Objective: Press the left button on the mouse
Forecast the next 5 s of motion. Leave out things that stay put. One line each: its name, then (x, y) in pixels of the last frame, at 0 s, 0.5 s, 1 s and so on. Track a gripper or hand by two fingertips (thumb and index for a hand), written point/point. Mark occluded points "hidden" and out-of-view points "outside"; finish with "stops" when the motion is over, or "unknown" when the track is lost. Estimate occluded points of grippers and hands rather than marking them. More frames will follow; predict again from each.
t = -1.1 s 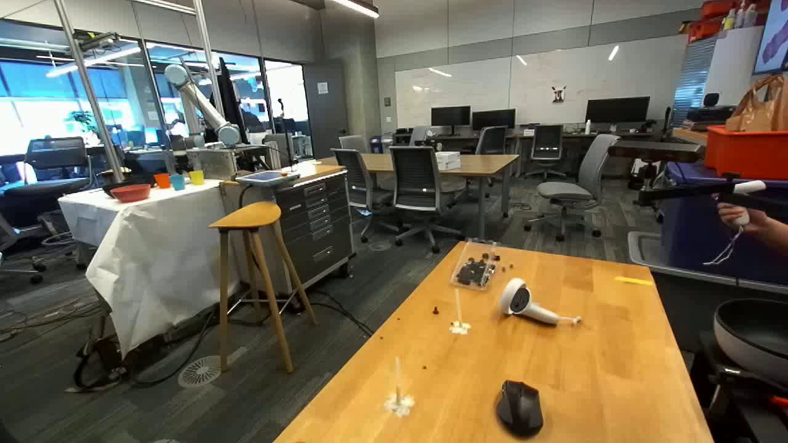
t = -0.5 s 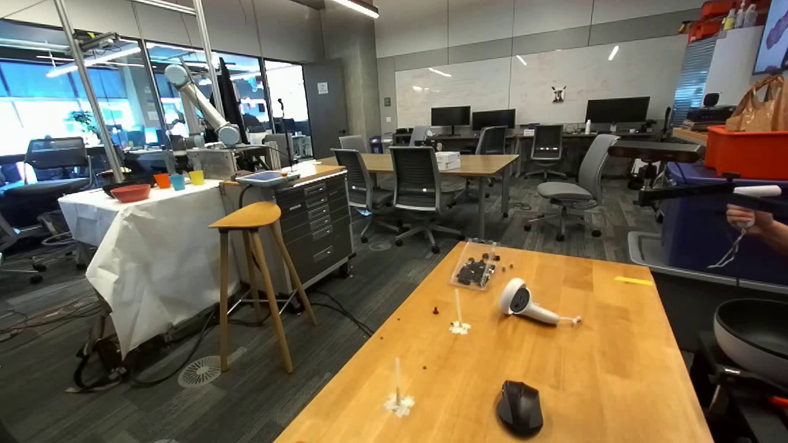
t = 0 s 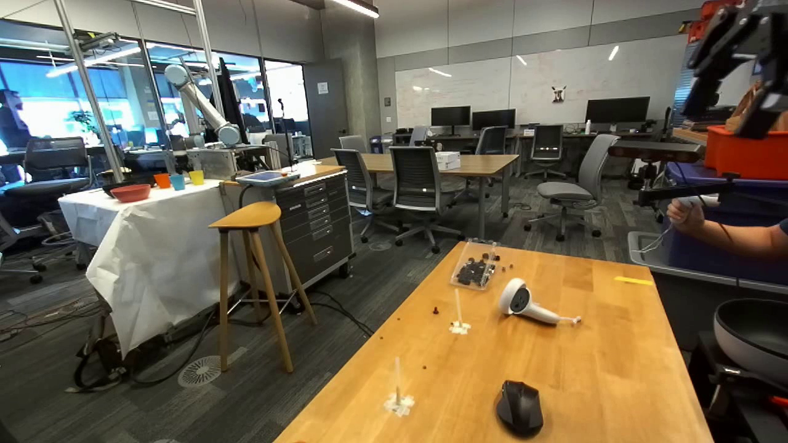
human hand: (686, 201)/(671, 204) (663, 224)/(648, 229) (640, 247)/(625, 253) outside outside outside outside outside outside outside outside
gripper: (688, 114)/(739, 136) (575, 140)/(578, 158) (540, 201)/(540, 202) (527, 256)/(527, 256) (508, 299)/(508, 299) (497, 336)/(497, 336) (501, 366)/(501, 366) (510, 381)/(509, 381) stops

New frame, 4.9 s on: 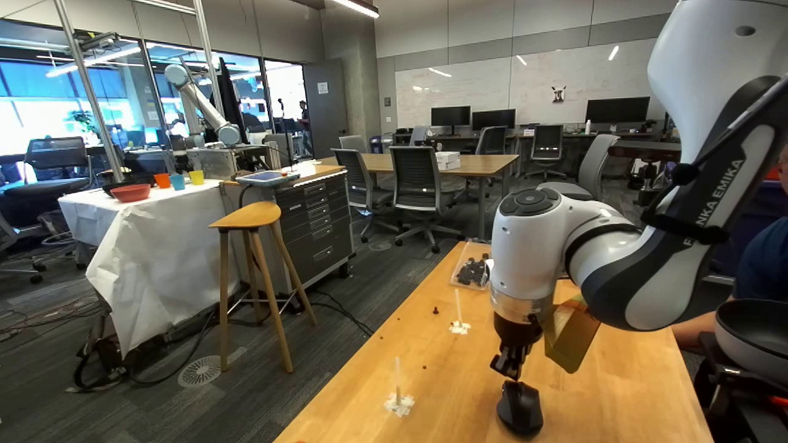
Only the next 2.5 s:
human hand: outside outside outside (659, 217)/(644, 218) (669, 212)/(654, 217) (676, 209)/(660, 217)
gripper: (513, 375)/(513, 376) (510, 378)/(510, 379) (492, 351)/(492, 351) (483, 286)/(483, 286) (495, 242)/(495, 243) (536, 217)/(536, 217)

